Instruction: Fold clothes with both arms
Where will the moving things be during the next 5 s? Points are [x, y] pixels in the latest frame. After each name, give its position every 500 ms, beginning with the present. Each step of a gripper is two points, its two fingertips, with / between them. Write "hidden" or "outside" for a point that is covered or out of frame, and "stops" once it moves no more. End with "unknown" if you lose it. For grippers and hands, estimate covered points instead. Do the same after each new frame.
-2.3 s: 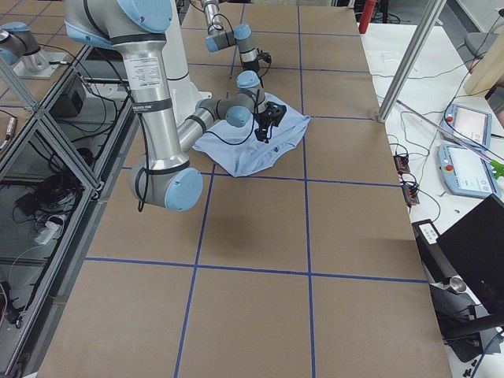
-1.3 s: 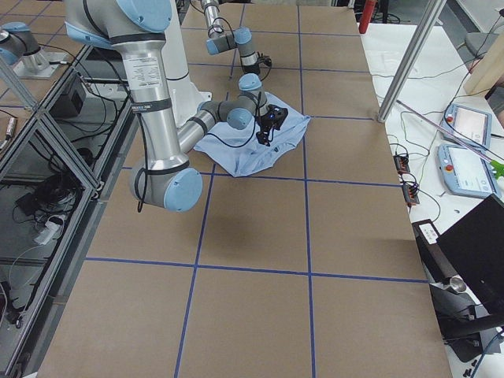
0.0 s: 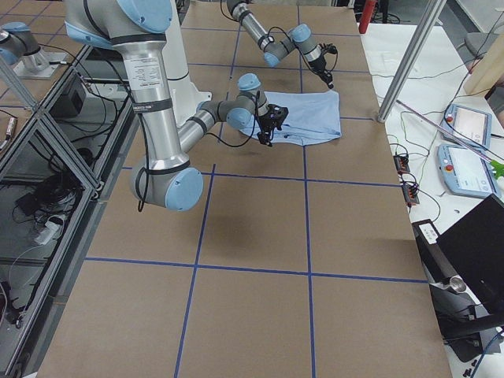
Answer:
robot's left gripper: [333, 88]/[334, 89] [324, 80]/[328, 82] [320, 78]/[323, 80] stops
robot's right gripper: [279, 129]/[271, 144] [269, 114]/[262, 129] [259, 112]/[256, 124] [257, 115]/[258, 124] [258, 117]/[260, 124] [259, 121]/[259, 122] [261, 121]/[261, 122] [259, 130]/[259, 130] [257, 132]/[257, 133] [257, 124]/[256, 131] [255, 122]/[248, 132]

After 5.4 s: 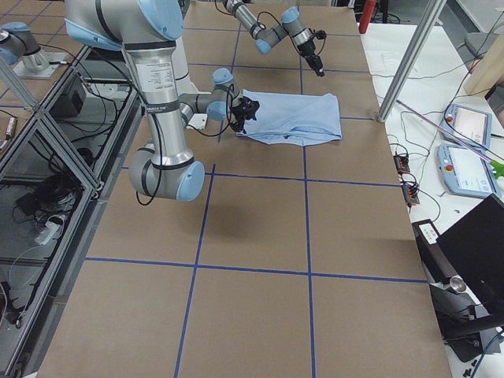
robot's left gripper: [320, 76]/[323, 77] [320, 76]/[323, 77] [320, 76]/[323, 76] [318, 75]/[321, 75] [317, 73]/[320, 74] [286, 73]/[290, 73] [249, 84]/[254, 84] [235, 92]/[240, 93] [235, 96]/[238, 97] [238, 95]/[238, 96] [237, 90]/[237, 90]
robot's right gripper: [254, 122]/[244, 133] [253, 122]/[242, 133] [253, 124]/[243, 134] [250, 130]/[247, 133] [251, 129]/[251, 129] [248, 125]/[248, 125] [246, 125]/[245, 126] stops

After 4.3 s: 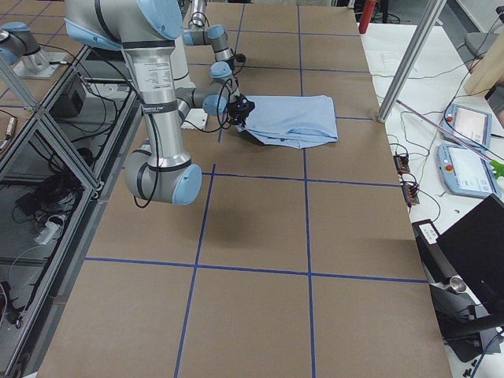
robot's left gripper: [235, 97]/[238, 97] [238, 92]/[238, 92] [236, 88]/[236, 88] [233, 77]/[233, 77] [259, 69]/[259, 69] [283, 76]/[283, 76] [308, 85]/[308, 85] [330, 77]/[334, 81] [324, 68]/[328, 71] [324, 62]/[327, 63] [323, 62]/[327, 63]
robot's right gripper: [245, 126]/[244, 127] [244, 128]/[244, 128] [242, 125]/[242, 126] [235, 112]/[235, 113] [267, 107]/[267, 108] [290, 115]/[290, 116] [312, 127]/[311, 128] [337, 135]/[332, 146] [323, 120]/[317, 133] [287, 123]/[286, 124] [295, 127]/[295, 127]

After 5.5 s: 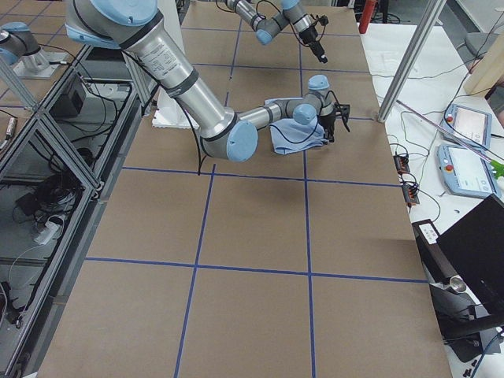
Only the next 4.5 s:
robot's left gripper: [322, 62]/[326, 63] [321, 61]/[324, 63] [317, 47]/[317, 52] [308, 9]/[303, 15] outside outside outside outside stops
robot's right gripper: [331, 141]/[331, 141] [345, 147]/[345, 147] [344, 174]/[344, 174] [326, 235]/[326, 235] [301, 271]/[301, 272] [292, 248]/[295, 269] [290, 234]/[295, 261] [288, 230]/[292, 257] [292, 227]/[298, 254] [292, 225]/[298, 251]

